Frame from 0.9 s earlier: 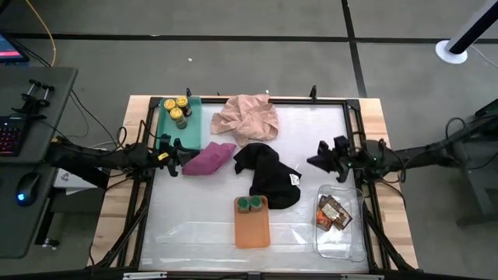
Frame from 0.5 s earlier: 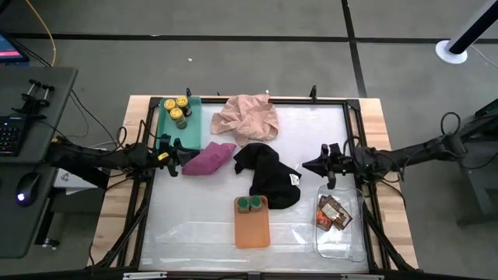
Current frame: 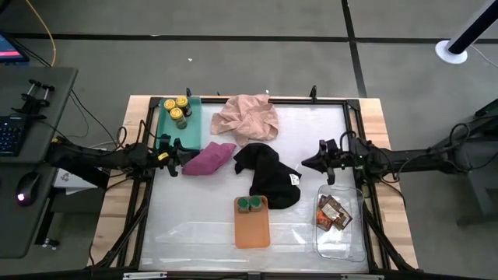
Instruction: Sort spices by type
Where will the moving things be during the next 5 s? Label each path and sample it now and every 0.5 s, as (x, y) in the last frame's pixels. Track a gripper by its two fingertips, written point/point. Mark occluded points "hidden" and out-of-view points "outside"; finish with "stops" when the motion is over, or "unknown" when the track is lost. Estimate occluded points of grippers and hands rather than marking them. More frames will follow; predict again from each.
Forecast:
robot's left gripper: (200, 153)/(200, 153) (200, 153)/(200, 153) (200, 153)/(200, 153) (199, 153)/(199, 153) (191, 144)/(191, 144) (192, 144)/(192, 144) (192, 145)/(192, 145) (196, 160)/(196, 160) stops
robot's right gripper: (302, 163)/(302, 163) (302, 166)/(302, 166) (303, 166)/(303, 166) (307, 167)/(307, 167) (315, 161)/(315, 161) (313, 164)/(313, 164) stops

